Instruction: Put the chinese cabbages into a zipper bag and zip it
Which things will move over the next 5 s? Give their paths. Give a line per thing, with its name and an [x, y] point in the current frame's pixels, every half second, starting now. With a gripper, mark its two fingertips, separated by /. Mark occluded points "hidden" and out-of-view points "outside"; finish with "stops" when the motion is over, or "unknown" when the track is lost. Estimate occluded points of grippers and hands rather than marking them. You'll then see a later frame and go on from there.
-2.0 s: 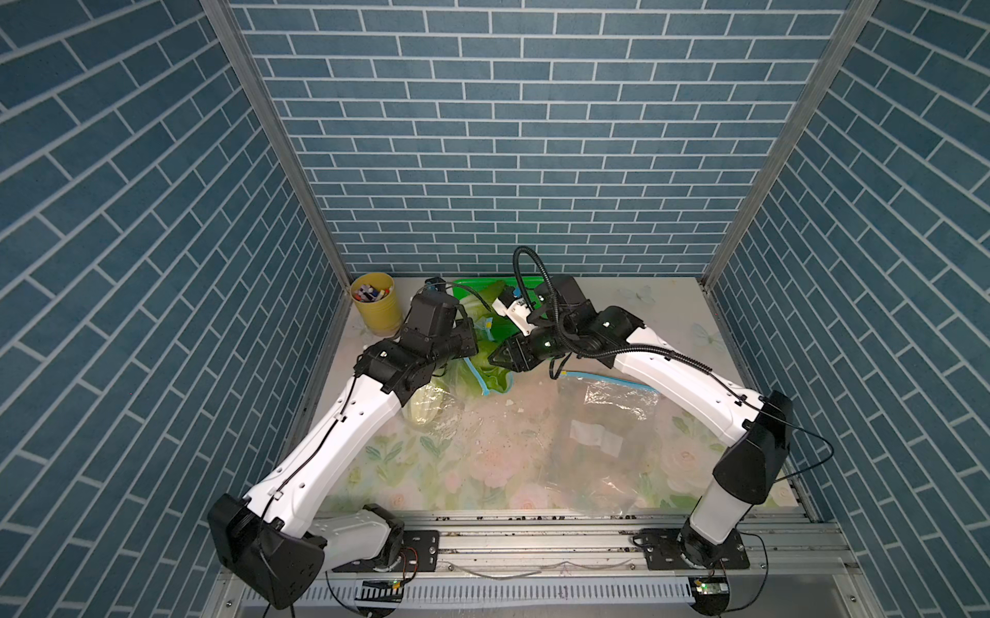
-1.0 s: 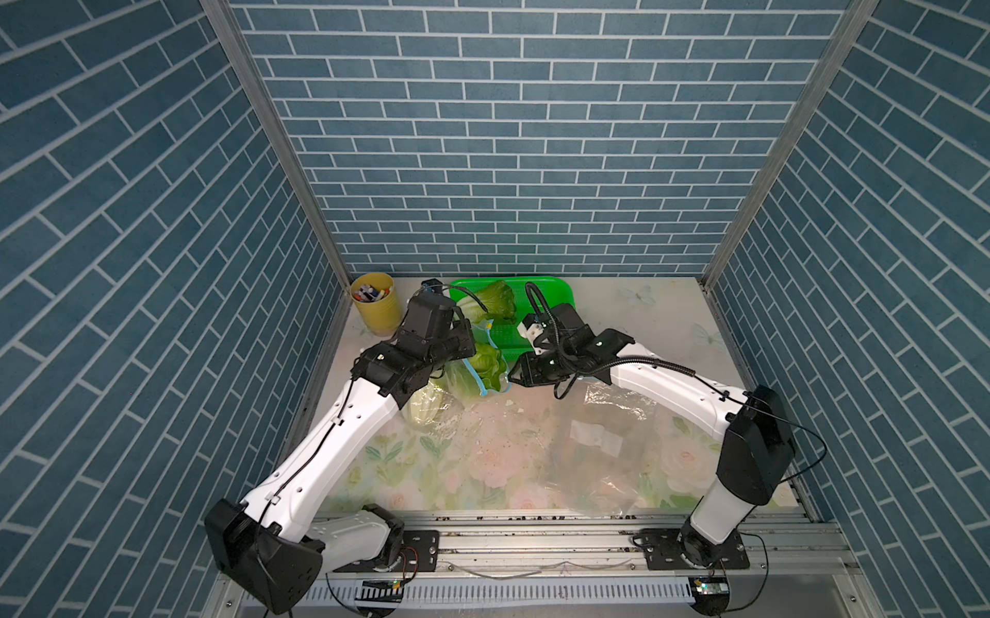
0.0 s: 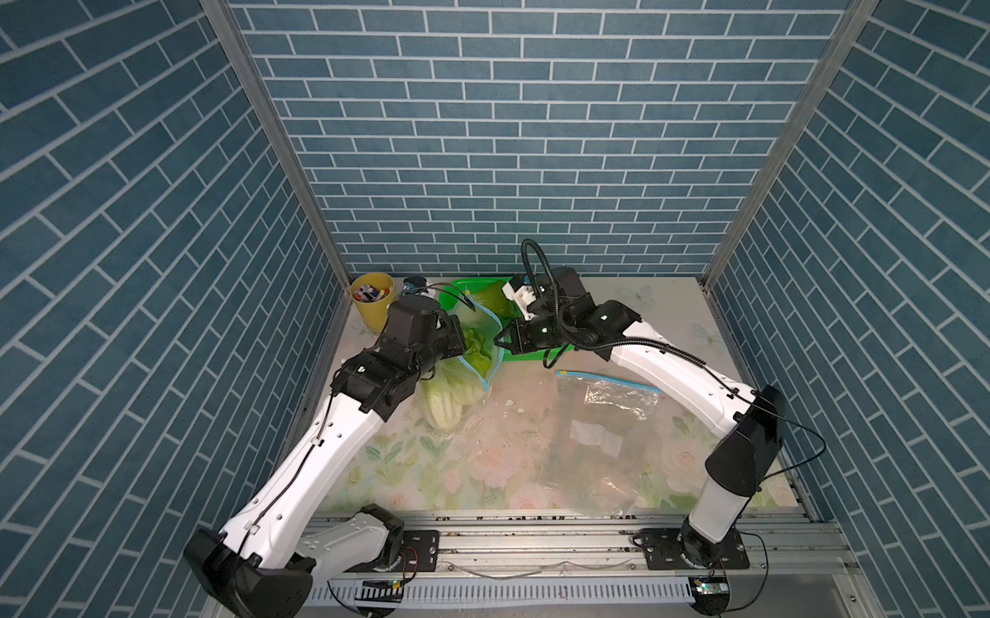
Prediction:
clear zipper bag: [461, 371] [490, 362] [490, 363] [489, 363] [492, 362] [491, 362] [491, 361] [492, 359] [494, 358] [504, 356] [511, 355]
chinese cabbage: [445, 396] [495, 394] [495, 396] [493, 396] [493, 396] [492, 396] [492, 396] [493, 396] [498, 398] [516, 398] [528, 394]
chinese cabbage: [469, 360] [493, 358] [493, 362] [492, 356] [493, 354] [493, 355] [494, 357] [495, 360] [499, 362] [509, 362] [515, 361]
robot's left gripper: [455, 325]/[455, 325] [450, 323]/[451, 323] [454, 331]/[454, 331] [455, 330]/[456, 329] [458, 325]/[459, 325] [460, 323]/[461, 322] [462, 319]/[462, 319] [462, 319]/[463, 319] [426, 312]/[450, 307] [404, 332]/[427, 331] [428, 353]/[450, 356]
robot's right gripper: [495, 342]/[495, 342] [499, 323]/[500, 323] [499, 332]/[506, 329] [522, 356]/[537, 347] [519, 392]/[534, 380] [501, 378]/[516, 364] [493, 361]/[499, 356] [498, 353]/[499, 353] [508, 334]/[508, 334] [522, 319]/[522, 318] [543, 323]/[544, 322]

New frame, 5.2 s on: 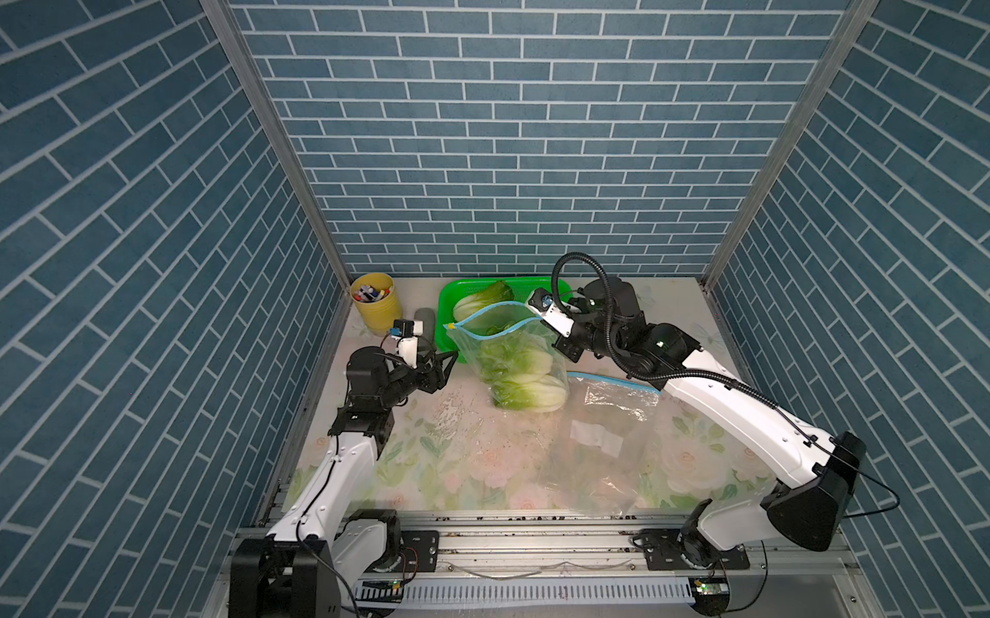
clear zipper bag: [512, 355] [514, 355] [516, 354] [513, 354] [498, 358] [505, 370] stops
chinese cabbage: [529, 394] [529, 392] [529, 392] [519, 392] [483, 395] [492, 406] stops
chinese cabbage: [517, 360] [517, 358] [517, 357] [510, 358] [485, 362] [495, 369] stops
robot's left gripper: [437, 347]/[457, 353] [453, 335]/[467, 343] [467, 335]/[470, 338] [469, 338]/[470, 339] [472, 332]/[472, 332] [479, 341]/[479, 342] stops
robot's right gripper: [543, 321]/[544, 320] [546, 320]/[546, 319] [546, 319]/[547, 319] [548, 321]/[548, 321] [555, 334]/[556, 334] [540, 328]/[547, 314] [497, 332]/[501, 318] [482, 334]/[485, 322] [480, 332]/[480, 329] stops

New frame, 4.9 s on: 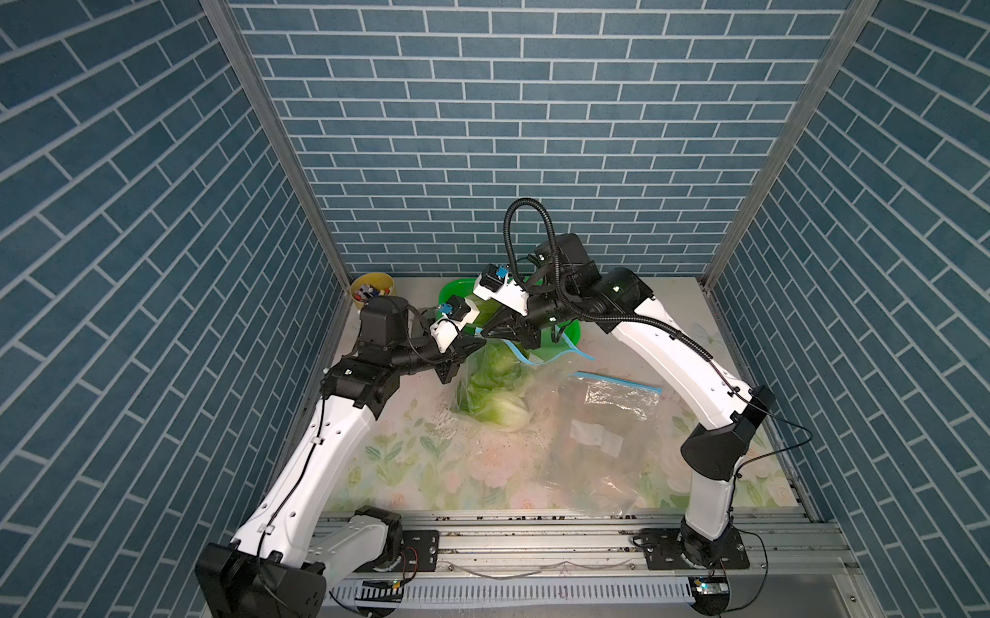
robot's left gripper: [486, 342]/[486, 342] [482, 341]/[482, 342] [484, 343]/[484, 343] [485, 340]/[485, 340] [484, 339]/[484, 339] [481, 338]/[481, 338] [476, 336]/[476, 336] [470, 336]/[470, 336] [465, 333]/[465, 334] [456, 329]/[456, 329] [445, 324]/[445, 324]
robot's right gripper: [482, 335]/[482, 332] [483, 335]/[484, 332] [490, 335]/[491, 332] [496, 332]/[497, 329] [501, 332]/[502, 329] [513, 333]/[514, 330] [523, 334]/[524, 331] [532, 340]/[533, 337] [539, 345]/[540, 342] [542, 347]/[543, 345] [546, 349]/[547, 346]

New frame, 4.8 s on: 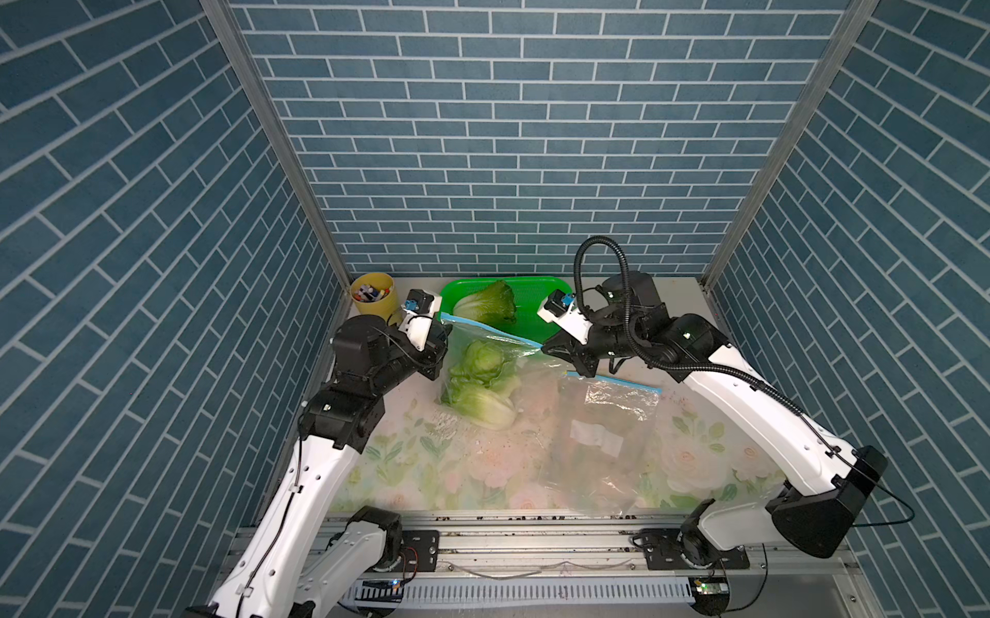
clear zipper bag: [495, 374] [491, 372] [485, 370] [475, 367] [453, 368] hidden [381, 402] stops
chinese cabbage: [480, 403] [474, 400] [468, 398] [459, 395] [440, 399] hidden [379, 428] [384, 431] [376, 431] stops
chinese cabbage: [483, 363] [475, 362] [469, 360] [463, 360] [444, 361] hidden [376, 391] [377, 389] [364, 386] stops
robot's left gripper: [450, 326]/[450, 326] [439, 323]/[440, 323] [431, 322]/[431, 322] [442, 324]/[442, 324] [418, 327]/[418, 328] [331, 325]/[331, 325] [432, 375]/[433, 375] [453, 379]/[453, 379] [424, 360]/[430, 358] [434, 363]/[458, 358] [503, 411]/[530, 416]
robot's right gripper: [545, 348]/[546, 346] [546, 350]/[547, 347] [547, 350]/[548, 348] [547, 354]/[551, 345] [546, 341]/[558, 324] [544, 342]/[557, 327] [547, 347]/[561, 333] [549, 349]/[565, 337] [551, 343]/[568, 332] [568, 338]/[586, 332] [596, 365]/[615, 364]

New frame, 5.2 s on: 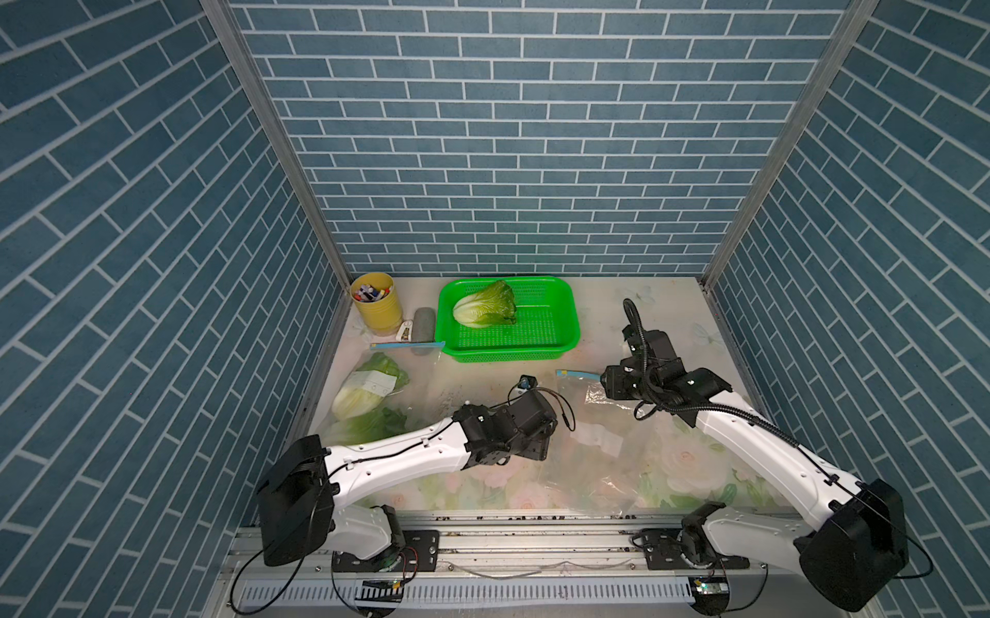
clear zipper bag: [600, 439] [600, 439] [600, 440] [587, 437] [562, 434] [563, 434] [563, 434] [554, 424] [544, 408] [532, 372] [523, 354]
robot's left gripper: [518, 431]/[546, 438] [536, 469]/[568, 479] [532, 480]/[558, 490] [490, 453]/[516, 461] [471, 424]/[499, 428] [501, 427]/[528, 432] [503, 423]/[531, 428] [500, 419]/[528, 423] [479, 400]/[511, 402] [469, 356]/[505, 355] [505, 337]/[537, 337]
robot's right gripper: [602, 379]/[622, 379] [605, 380]/[624, 382] [606, 378]/[624, 381] [614, 373]/[632, 377] [629, 375]/[645, 383] [618, 408]/[629, 416] [610, 411]/[618, 417] [608, 413]/[608, 413] [594, 375]/[594, 375] [568, 341]/[568, 341] [543, 325]/[543, 325]

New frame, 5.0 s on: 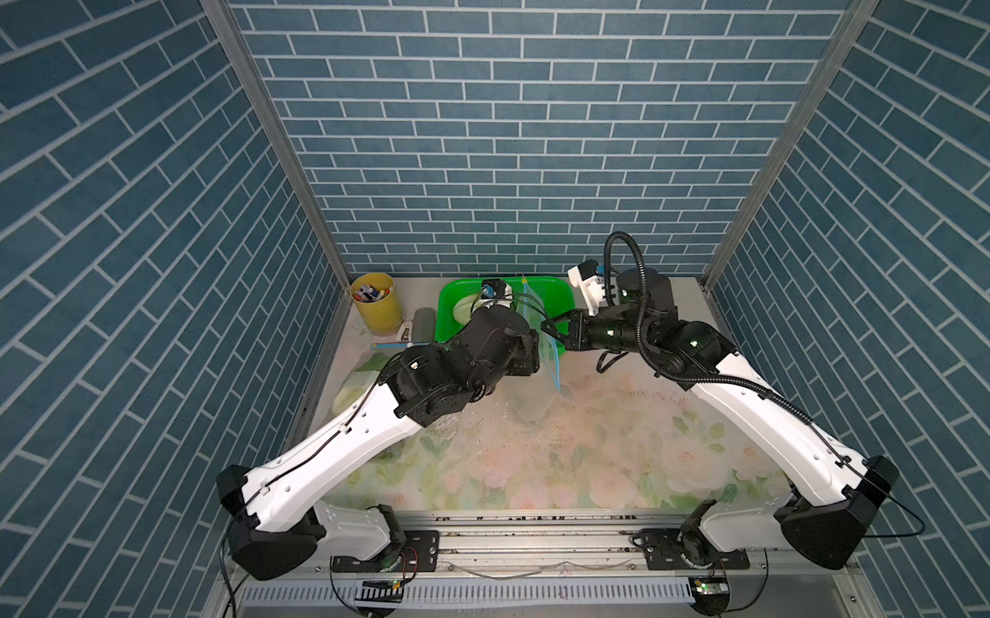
clear zipper bag: [523, 354] [523, 358] [518, 356] [500, 368] [491, 382] [488, 386] [486, 385] [485, 385] [478, 383] stops
chinese cabbage: [486, 304] [486, 304] [486, 304] [486, 304] [486, 304] [486, 304] [486, 304] [486, 304] [486, 304] [496, 307] [523, 315]
green plastic basket: [507, 318] [507, 318] [507, 318] [507, 318] [507, 318] [507, 318] [507, 318] [507, 318] [507, 318] [517, 322] [543, 332]
robot's left gripper: [505, 337]/[537, 337] [520, 337]/[536, 336] [518, 337]/[519, 337] [495, 344]/[496, 344] [507, 355]/[507, 355] [495, 349]/[495, 349] [496, 356]/[496, 356] [497, 356]/[497, 356] [491, 360]/[491, 360] [485, 358]/[485, 358] [481, 357]/[481, 358]
robot's right gripper: [543, 325]/[543, 325] [535, 326]/[536, 326] [535, 327]/[535, 327] [545, 348]/[545, 348] [538, 369]/[552, 368] [545, 379]/[561, 377] [536, 372]/[554, 369] [546, 335]/[565, 334] [540, 329]/[559, 332] [553, 332]/[573, 335] [582, 352]/[604, 355]

